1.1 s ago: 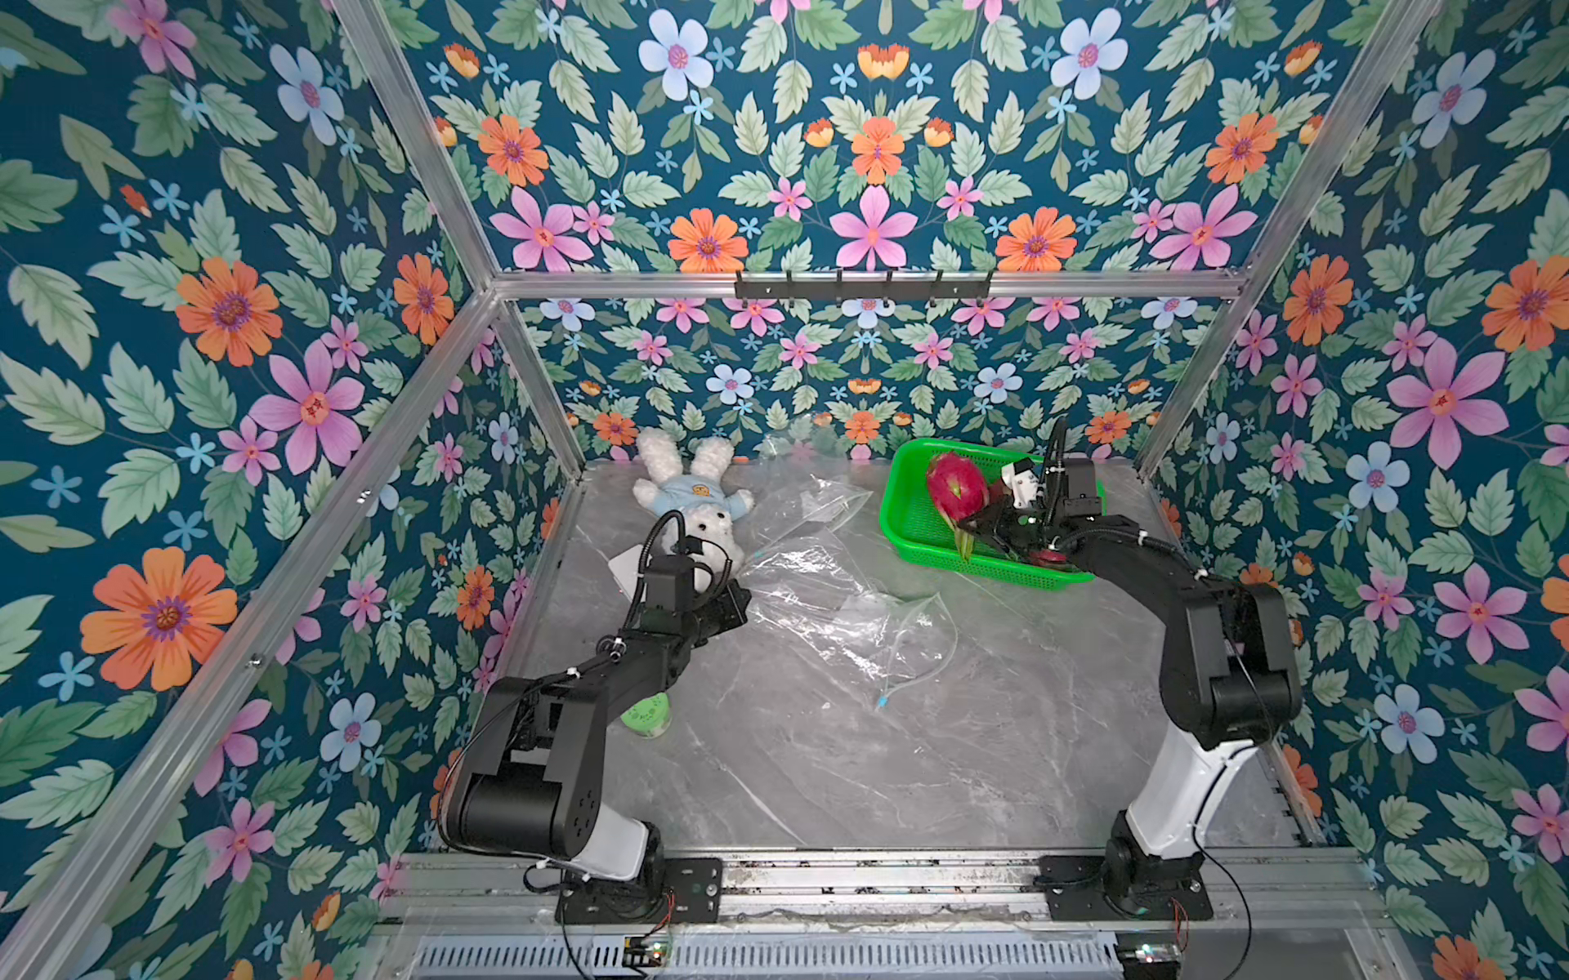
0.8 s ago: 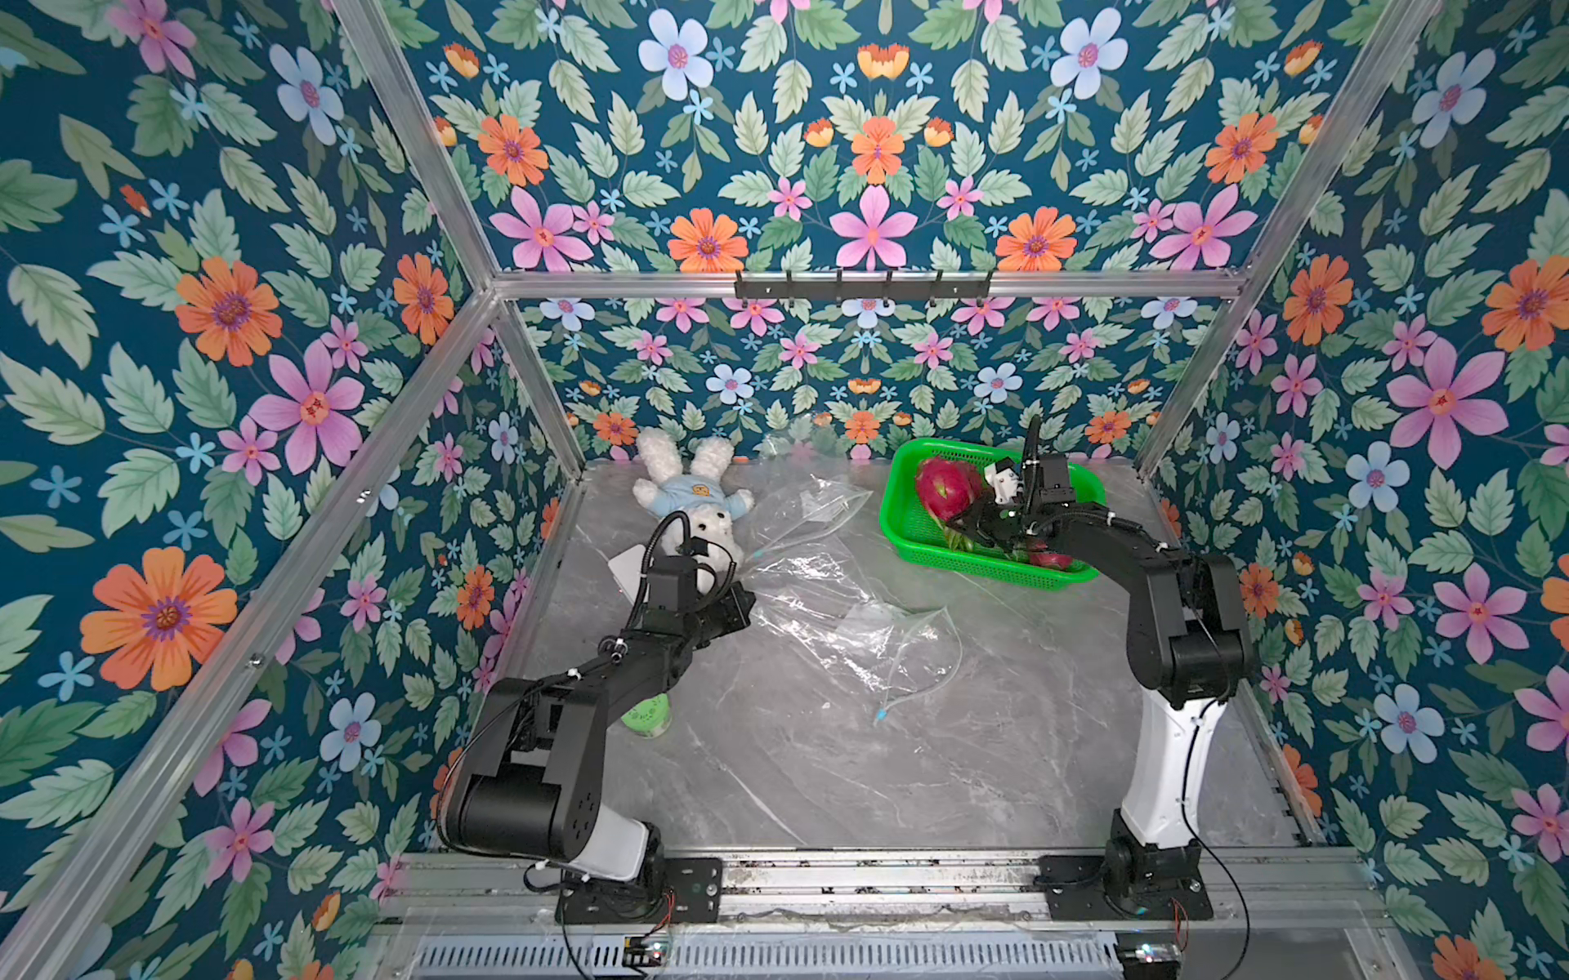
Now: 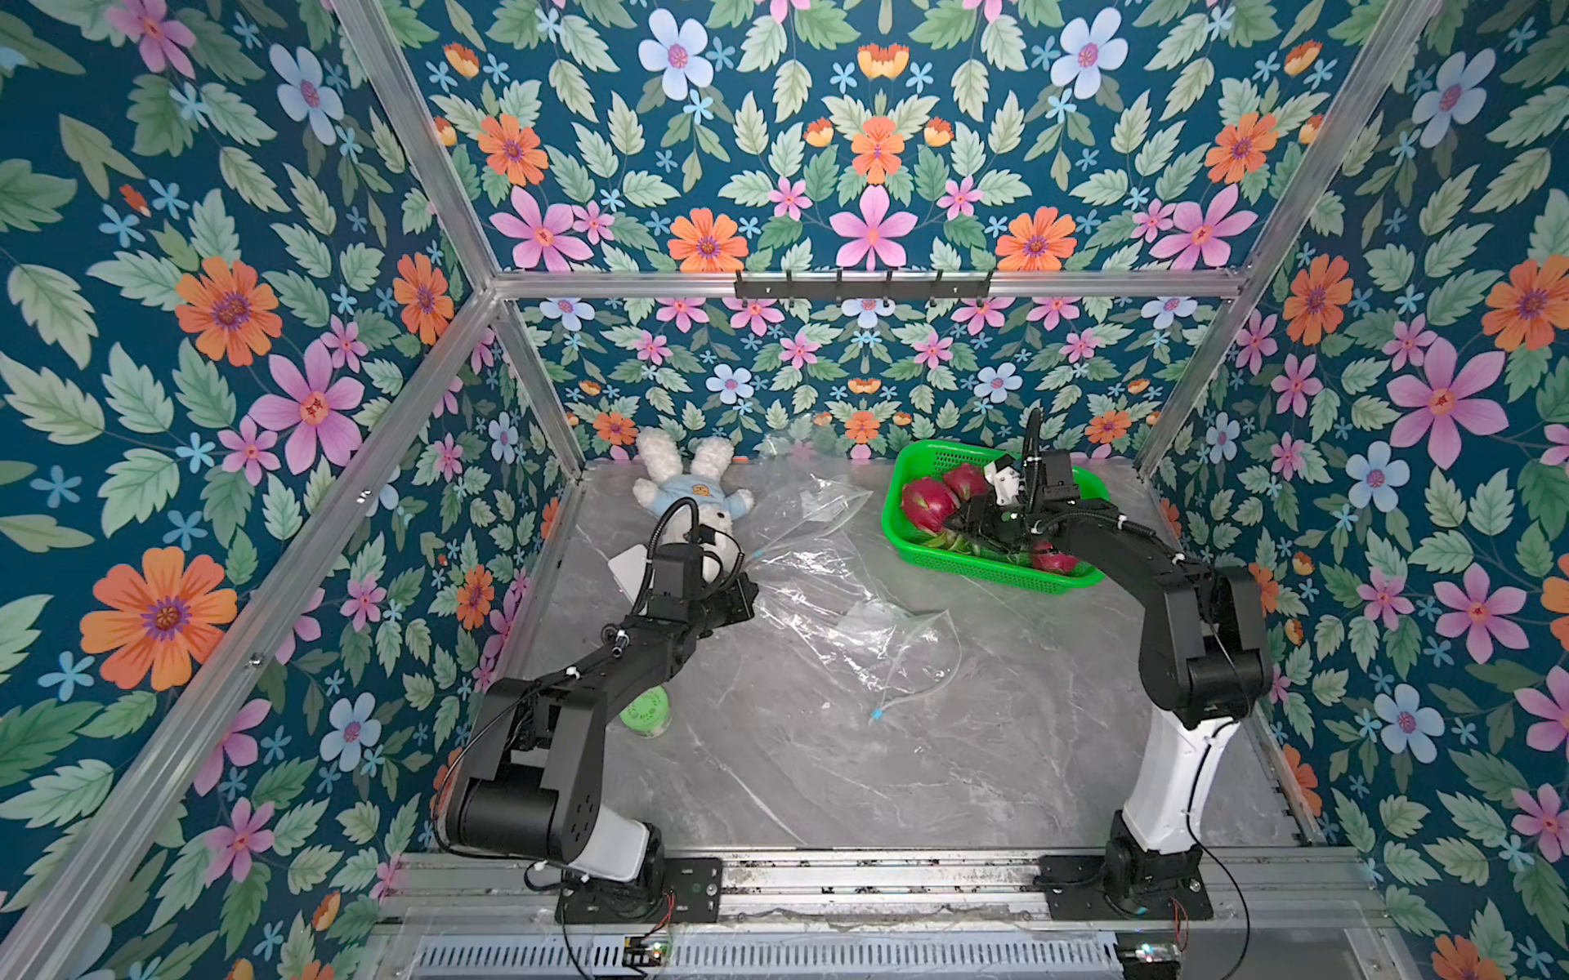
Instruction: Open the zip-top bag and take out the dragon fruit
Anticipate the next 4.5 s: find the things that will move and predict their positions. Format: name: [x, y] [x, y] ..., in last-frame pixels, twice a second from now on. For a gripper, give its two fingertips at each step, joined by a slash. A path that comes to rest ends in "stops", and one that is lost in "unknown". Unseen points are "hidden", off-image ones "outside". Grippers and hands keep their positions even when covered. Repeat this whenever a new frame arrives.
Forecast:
clear zip-top bag: [853, 627] [842, 606] [829, 586] [824, 612] stops
robot's left gripper: [756, 589]/[756, 589] [749, 557]/[749, 557] [747, 526]/[747, 526] [704, 506]/[758, 505] [632, 587]/[693, 574] [599, 619]/[657, 603] [614, 606]/[673, 595] [613, 601]/[672, 590] [643, 594]/[643, 594] [615, 599]/[674, 589]
robot's right gripper: [947, 521]/[963, 531] [969, 534]/[989, 542] [985, 571]/[1006, 580] [1031, 600]/[1063, 612] [1061, 633]/[1100, 642] [1049, 612]/[1086, 616] [1040, 601]/[1096, 606] stops

